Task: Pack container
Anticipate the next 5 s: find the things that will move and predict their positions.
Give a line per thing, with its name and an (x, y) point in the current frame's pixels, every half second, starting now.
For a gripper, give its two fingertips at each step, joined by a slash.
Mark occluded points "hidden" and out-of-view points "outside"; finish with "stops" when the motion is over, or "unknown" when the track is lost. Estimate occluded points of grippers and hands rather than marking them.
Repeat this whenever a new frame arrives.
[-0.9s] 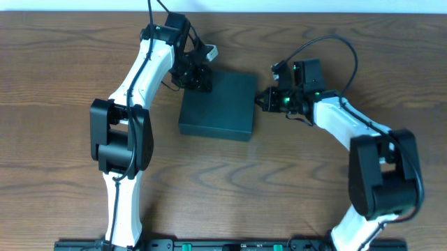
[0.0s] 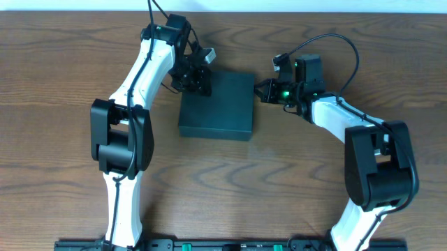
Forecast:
robot's left gripper: (210, 94)/(210, 94) (209, 95)/(210, 95) (209, 95)/(210, 95) (207, 94)/(207, 94) (206, 93)/(207, 93) (204, 91)/(204, 91) (172, 67)/(179, 70) (138, 88)/(179, 104) (115, 103)/(160, 120) (63, 160)/(117, 164) (103, 161)/(142, 161)
robot's right gripper: (253, 88)/(253, 88) (250, 86)/(250, 86) (266, 113)/(266, 113) (244, 146)/(244, 146) (237, 138)/(237, 138) (243, 131)/(243, 131) (296, 124)/(322, 116) (290, 159)/(327, 150) (296, 187)/(333, 180) stops

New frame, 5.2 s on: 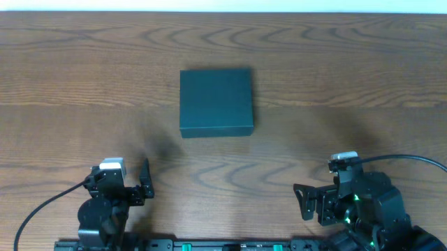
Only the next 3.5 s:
robot's right gripper: (296, 187)/(333, 180) (296, 187)/(333, 180) (296, 187)/(333, 180) (296, 186)/(334, 179) (311, 158)/(352, 151) (300, 168)/(336, 160) stops

